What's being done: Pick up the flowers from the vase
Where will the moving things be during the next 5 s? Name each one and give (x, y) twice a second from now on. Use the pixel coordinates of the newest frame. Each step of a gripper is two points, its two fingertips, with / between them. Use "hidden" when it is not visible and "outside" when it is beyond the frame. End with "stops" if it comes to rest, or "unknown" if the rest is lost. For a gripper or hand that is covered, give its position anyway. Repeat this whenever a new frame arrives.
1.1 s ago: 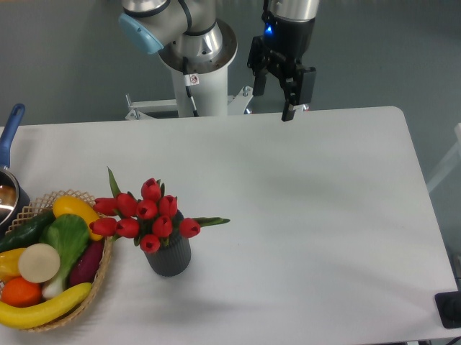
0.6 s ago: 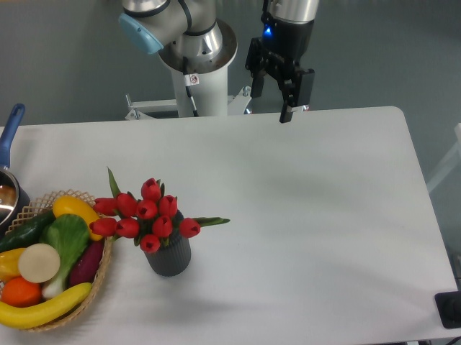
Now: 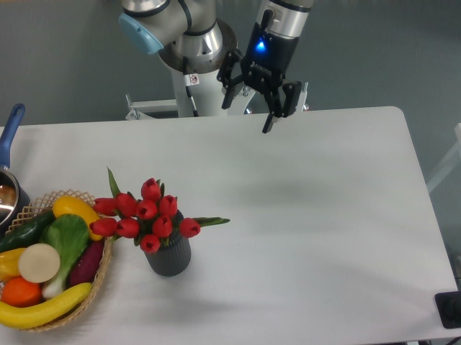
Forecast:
red tulip bouquet: (149, 218) (149, 218) (149, 218) (149, 218) (149, 218) (149, 218) (149, 218) (148, 218) (139, 215) (135, 211) (135, 207)
gripper: (263, 131)/(225, 109) (242, 147)/(206, 125) (214, 170)/(181, 143) (203, 195)/(173, 166) (207, 209)/(172, 179) (197, 225)/(165, 195) (182, 231)/(153, 199) (167, 234)/(140, 201) (157, 232)/(139, 209) (153, 229)/(141, 213) (151, 223)/(140, 210)

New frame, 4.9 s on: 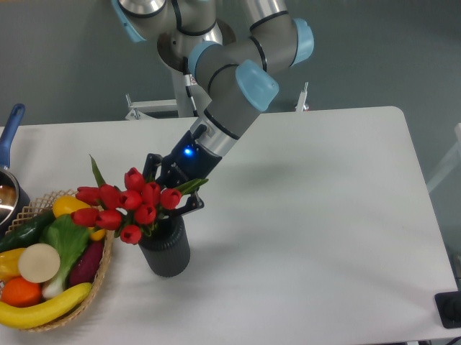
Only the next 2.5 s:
red tulip bouquet: (134, 208) (141, 193) (158, 170) (181, 155) (202, 149) (208, 147)
gripper: (152, 224)/(141, 211) (156, 215)/(142, 201) (168, 198)/(151, 182) (181, 186)/(162, 170) (209, 180)/(188, 164) (212, 183)/(190, 167)

